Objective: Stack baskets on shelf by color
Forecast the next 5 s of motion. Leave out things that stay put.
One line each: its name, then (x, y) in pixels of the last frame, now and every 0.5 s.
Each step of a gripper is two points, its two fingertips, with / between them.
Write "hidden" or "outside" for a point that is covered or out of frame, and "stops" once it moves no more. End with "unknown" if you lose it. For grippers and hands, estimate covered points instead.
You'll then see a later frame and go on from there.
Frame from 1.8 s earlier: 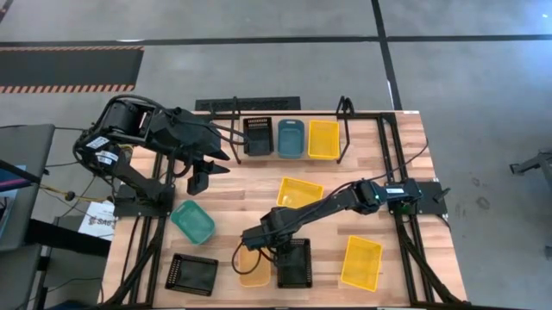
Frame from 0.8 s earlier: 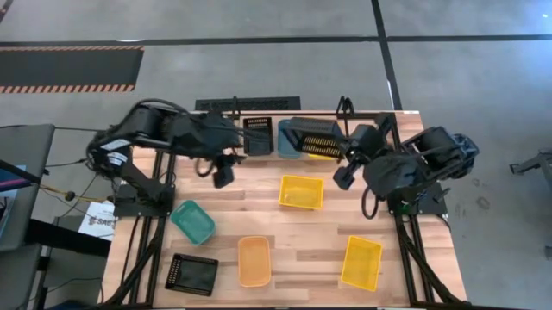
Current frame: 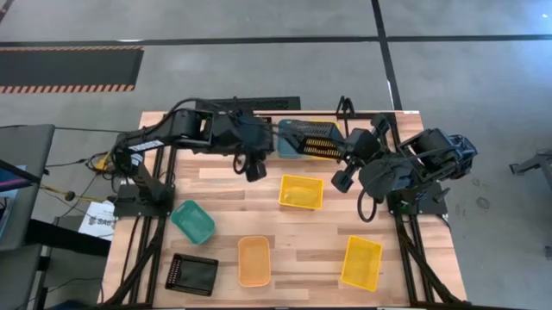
black slotted basket: (313, 139) (313, 141) (312, 141) (314, 143) (313, 144) (310, 153) (283, 130) (257, 106) (255, 106) (258, 111) (260, 118)
robot's left gripper: (272, 138)/(275, 148) (287, 140)/(287, 151) (296, 146)/(297, 156) (282, 145)/(283, 156) (288, 130)/(290, 140) (291, 133)/(291, 133) (252, 126)/(252, 126) (227, 107)/(227, 107) (229, 106)/(229, 106) (231, 108)/(231, 108) (244, 131)/(244, 131)
robot's right gripper: (331, 138)/(331, 138) (332, 141)/(332, 141) (330, 143)/(330, 143) (331, 142)/(331, 142) (330, 143)/(330, 143) (328, 146)/(328, 146) (331, 143)/(331, 143) (334, 116)/(334, 115) (374, 73)/(374, 73) (390, 97)/(390, 97) (375, 123)/(375, 123)

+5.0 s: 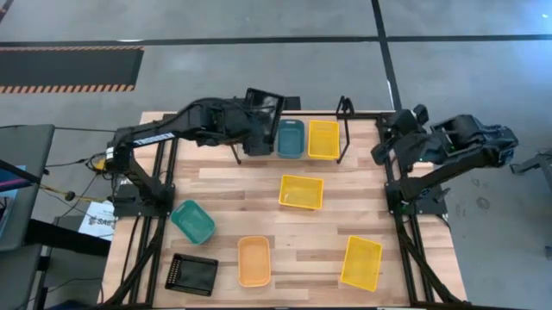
black slotted basket: (260, 118) (266, 122) (263, 127) (261, 131) (261, 133) (260, 133) (259, 135) (259, 138) stops
robot's left gripper: (244, 131)/(244, 131) (253, 136)/(253, 136) (252, 141)/(252, 141) (249, 145)/(249, 145) (249, 149)/(249, 149) (248, 149)/(248, 149) (245, 152)/(245, 152) (245, 152)/(247, 152) (246, 136)/(251, 137) (243, 107)/(248, 110) (240, 116)/(244, 122)
robot's right gripper: (375, 123)/(375, 123) (376, 127)/(376, 127) (377, 126)/(377, 126) (377, 126)/(377, 126) (377, 127)/(377, 127) (377, 127)/(377, 127) (377, 127)/(377, 127) (377, 127)/(377, 127) (376, 128)/(376, 128) (369, 146)/(370, 145) (332, 153)/(333, 151)

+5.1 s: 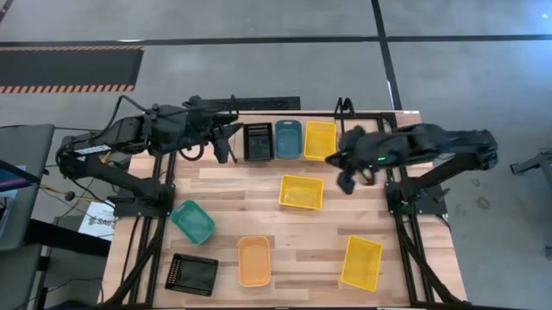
yellow basket: (301, 192) (301, 192) (301, 192) (300, 191) (294, 185) (292, 183) (292, 183) (293, 172) (294, 158) (309, 137) (327, 124)
robot's left gripper: (238, 117)/(242, 123) (225, 114)/(228, 121) (222, 114)/(225, 121) stops
robot's right gripper: (324, 161)/(325, 158) (317, 199)/(320, 194) (317, 203)/(324, 197) (316, 207)/(324, 204) (310, 190)/(318, 189) (306, 194)/(315, 195) (307, 190)/(316, 191) (306, 193)/(312, 194) (302, 190)/(302, 190) (331, 121)/(331, 121) (332, 106)/(332, 105)

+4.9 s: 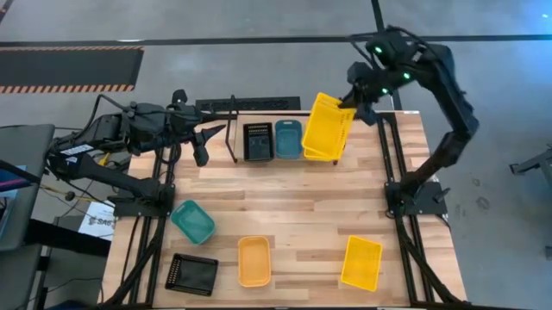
yellow basket: (329, 126) (319, 116) (321, 123) (325, 132) (321, 133) stops
robot's right gripper: (337, 107)/(337, 107) (326, 99)/(326, 99) (324, 106)/(324, 106) (330, 115)/(330, 114) (325, 114)/(325, 114) (324, 123)/(324, 123) (322, 120)/(322, 120) (323, 122)/(323, 119) (323, 113)/(324, 109) (319, 111)/(319, 111) (320, 123)/(320, 123)

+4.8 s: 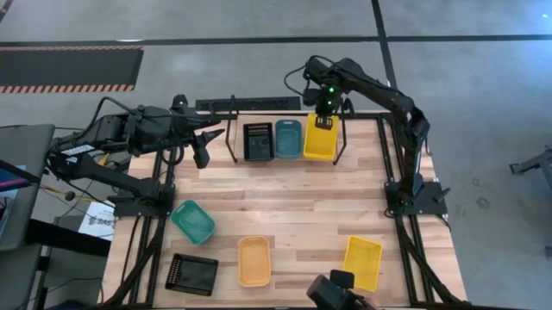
robot's right gripper: (319, 118)/(319, 117) (320, 123)/(320, 123) (316, 123)/(316, 123) (321, 117)/(321, 114) (321, 113)/(321, 110) (323, 120)/(323, 120) (313, 108)/(313, 108) (306, 146)/(306, 145) (323, 215)/(324, 215) (369, 254)/(371, 253) (369, 252)/(379, 244)

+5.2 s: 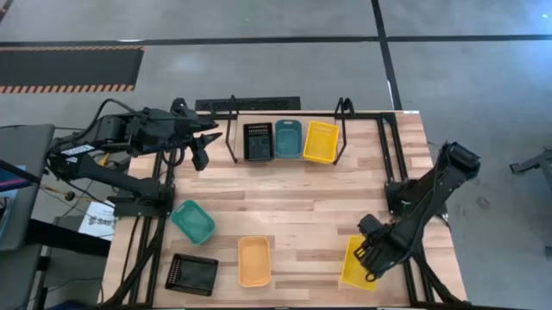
yellow basket: (361, 263) (361, 263) (354, 261) (309, 228) (301, 164) (317, 137) (321, 139) (322, 132) stops
robot's right gripper: (369, 245)/(379, 236) (364, 247)/(371, 238) (362, 247)/(363, 245) (326, 228)/(326, 228) (311, 144)/(311, 144) (328, 110)/(328, 110) (325, 122)/(325, 121) (327, 113)/(327, 113) (330, 116)/(330, 116) stops

